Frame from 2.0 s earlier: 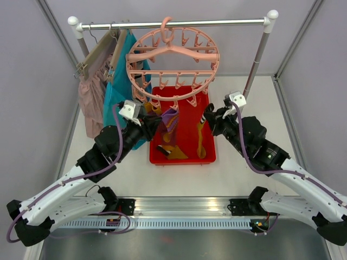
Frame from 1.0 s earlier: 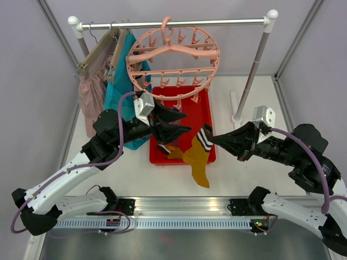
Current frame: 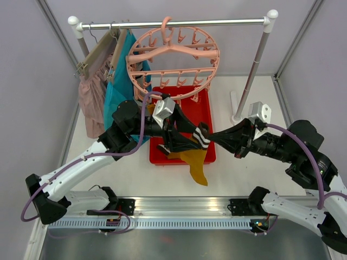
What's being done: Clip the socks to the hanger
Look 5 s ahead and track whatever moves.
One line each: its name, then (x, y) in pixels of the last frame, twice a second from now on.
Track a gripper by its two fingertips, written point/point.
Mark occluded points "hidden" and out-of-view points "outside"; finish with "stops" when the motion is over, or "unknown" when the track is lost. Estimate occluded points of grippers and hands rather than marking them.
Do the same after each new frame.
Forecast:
mustard sock with striped cuff: (196, 154) (199, 155) (192, 148) (185, 140) (178, 132) (172, 128) (168, 124) (166, 123) (166, 125) (170, 132) (176, 140)
robot's left gripper: (203, 133)/(202, 146) (204, 138)/(204, 140) (204, 133)/(204, 133) (192, 121)/(192, 121) (175, 105)/(175, 105) (169, 103)/(169, 103) (166, 102)/(166, 102) (163, 101)/(163, 101) (164, 102)/(164, 102) (171, 117)/(171, 117) (182, 124)/(182, 124)
robot's right gripper: (208, 135)/(208, 135) (208, 131)/(208, 131) (213, 125)/(220, 117) (201, 108)/(212, 102) (205, 98)/(216, 92) (199, 102)/(211, 94) (194, 99)/(206, 91) (190, 95)/(201, 87) (191, 94)/(197, 89) stops

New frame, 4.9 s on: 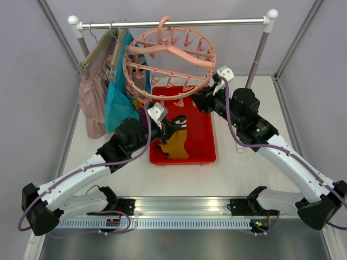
mustard sock with striped cuff: (175, 140) (188, 134) (189, 130) (190, 129) (191, 129) (192, 128) (192, 127) (192, 126) (194, 126) (195, 125) (196, 116)
robot's left gripper: (181, 125)/(181, 125) (191, 120)/(191, 120) (191, 115)/(191, 115) (192, 115)/(192, 115) (193, 114)/(193, 114) (194, 113)/(194, 113) (194, 111)/(194, 111) (194, 110)/(194, 110) (197, 109)/(197, 109) (197, 108)/(199, 109) (193, 110)/(200, 118)
robot's right gripper: (192, 95)/(196, 92) (192, 95)/(197, 92) (192, 95)/(197, 92) (193, 94)/(198, 92) (193, 94)/(198, 92) (193, 94)/(197, 92) (193, 94)/(198, 92) (194, 94)/(198, 92) (194, 94)/(198, 91) (195, 94)/(200, 91) (200, 97)/(218, 91)

